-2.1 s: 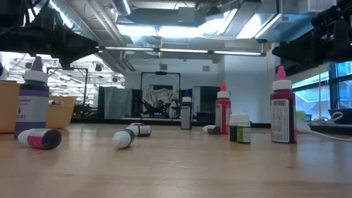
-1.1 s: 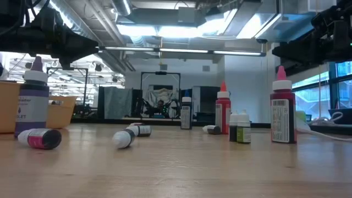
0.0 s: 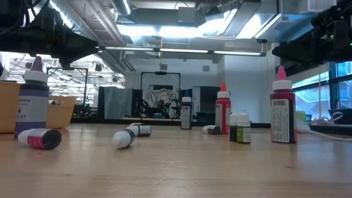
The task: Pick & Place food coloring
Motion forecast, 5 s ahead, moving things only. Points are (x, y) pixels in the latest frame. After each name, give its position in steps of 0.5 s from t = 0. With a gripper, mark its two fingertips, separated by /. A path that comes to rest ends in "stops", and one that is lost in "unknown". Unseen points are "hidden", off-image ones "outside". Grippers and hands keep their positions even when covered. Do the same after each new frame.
robot's left gripper: (99, 50)/(98, 45) (99, 50)/(98, 45) (99, 50)/(98, 45) (99, 50)/(98, 45) (99, 50)/(98, 45) (99, 50)/(96, 40) (99, 44)/(93, 29) (112, 37)/(108, 23) (84, 61)/(80, 51) (54, 75)/(47, 69) (46, 89)/(37, 87)

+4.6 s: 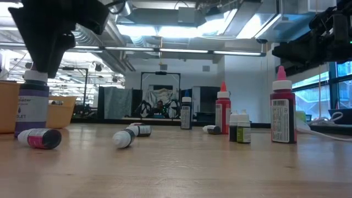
large violet food coloring bottle: (33, 101) (33, 101) (27, 101) (20, 100) (15, 100) (15, 100) (15, 100) (17, 100) (30, 91) (47, 67) (43, 64)
robot's left gripper: (52, 79)/(43, 73) (46, 89)/(37, 87) (43, 87)/(38, 86) (42, 88)/(37, 88) (47, 89)/(41, 88) (48, 89)/(35, 87) (29, 86)/(16, 84) (15, 98)/(3, 98) (21, 98)/(11, 98) (42, 58)/(40, 54) (30, 69)/(34, 70)

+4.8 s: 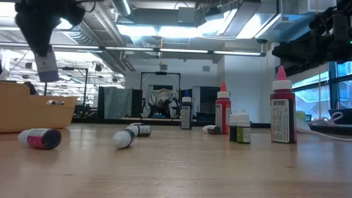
large violet food coloring bottle: (45, 56) (41, 78) (42, 86) (44, 92) (48, 93) (53, 94) (61, 97) (68, 98) (66, 101) (65, 103) (65, 103)
robot's left gripper: (38, 58)/(42, 57) (34, 76)/(40, 78) (35, 85)/(41, 88) (35, 89)/(42, 93) (39, 90)/(45, 95) (48, 95)/(56, 98) (50, 96)/(58, 99) (63, 100)/(70, 101) (62, 100)/(71, 101) (62, 79)/(73, 80) (57, 41)/(45, 25)

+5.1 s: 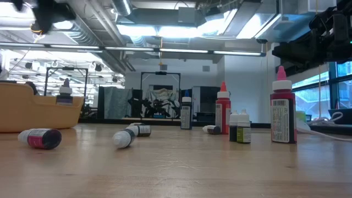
robot's left gripper: (44, 33)/(17, 11) outside outside outside outside outside outside outside outside outside (19, 42)/(8, 33)

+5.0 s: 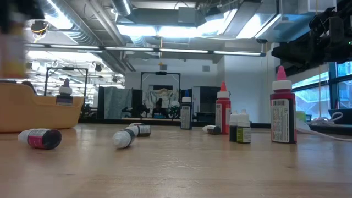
large orange bottle with yellow tip: (12, 38) (36, 66) (49, 89) (53, 99) stops
robot's left gripper: (19, 42)/(8, 33) (44, 62)/(46, 63) (52, 86)/(56, 88) (57, 97)/(63, 98) (54, 96)/(61, 97) (56, 80)/(64, 77) (109, 43)/(113, 37) (154, 36)/(156, 30) (160, 60)/(163, 56) (160, 63)/(162, 58) (158, 81)/(155, 81)

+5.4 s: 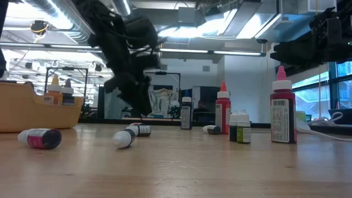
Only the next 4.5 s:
small bottle with pink label: (135, 127) (132, 124) (130, 111) (59, 71) hidden hidden hidden hidden hidden hidden
robot's left gripper: (150, 112)/(147, 115) (137, 131)/(133, 133) (133, 112)/(131, 112) (62, 77)/(62, 76) (25, 91)/(25, 92) (21, 96)/(22, 98) (85, 70)/(84, 67) (137, 84)/(136, 83) (136, 127)/(140, 132) (137, 131)/(138, 135)

